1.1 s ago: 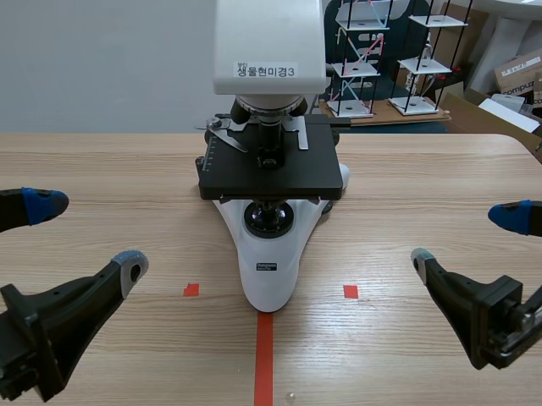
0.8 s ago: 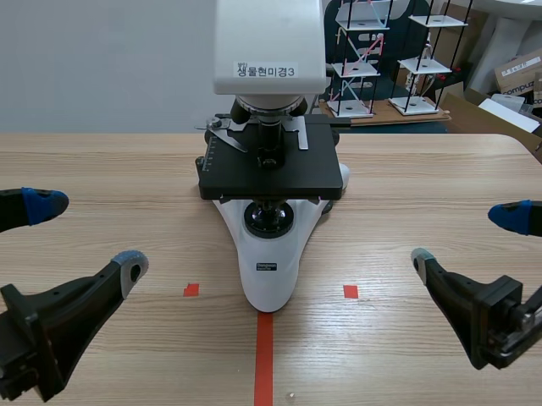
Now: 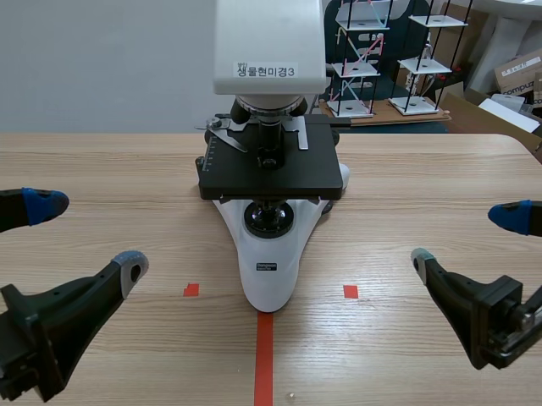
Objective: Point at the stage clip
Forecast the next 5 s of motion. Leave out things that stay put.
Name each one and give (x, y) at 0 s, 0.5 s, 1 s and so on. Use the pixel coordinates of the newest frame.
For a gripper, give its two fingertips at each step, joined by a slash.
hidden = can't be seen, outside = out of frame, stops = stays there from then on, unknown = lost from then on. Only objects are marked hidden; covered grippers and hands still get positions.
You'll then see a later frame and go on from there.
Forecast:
robot's left gripper: (74, 205)/(142, 254) (89, 192)/(137, 226) (127, 184)/(127, 184) (140, 146)/(140, 146) (166, 128)/(166, 128) (157, 138)/(157, 138) (169, 137)/(169, 137) stops

